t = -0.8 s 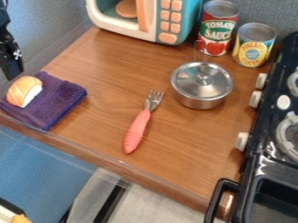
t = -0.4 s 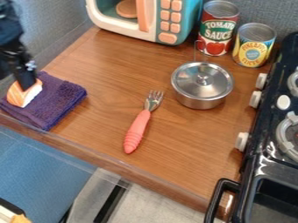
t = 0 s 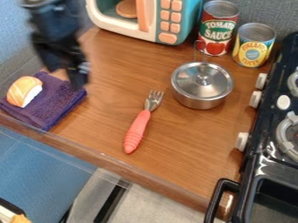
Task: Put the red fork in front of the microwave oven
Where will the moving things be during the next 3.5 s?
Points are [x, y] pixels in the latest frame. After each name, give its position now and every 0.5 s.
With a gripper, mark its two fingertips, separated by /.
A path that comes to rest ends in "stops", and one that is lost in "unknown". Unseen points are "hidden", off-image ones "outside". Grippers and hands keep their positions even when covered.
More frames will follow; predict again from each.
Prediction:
red-handled fork: [142, 122] [142, 122] [142, 123] [141, 123] [122, 86] [104, 67] [101, 63] [101, 59]
black robot gripper: [51, 70]/[78, 88] [97, 100]/[125, 117] [109, 116]/[131, 129] [121, 132]/[138, 141] [102, 98]/[118, 105] [85, 76]/[99, 83] [81, 71]/[98, 78] [79, 67]/[98, 75]

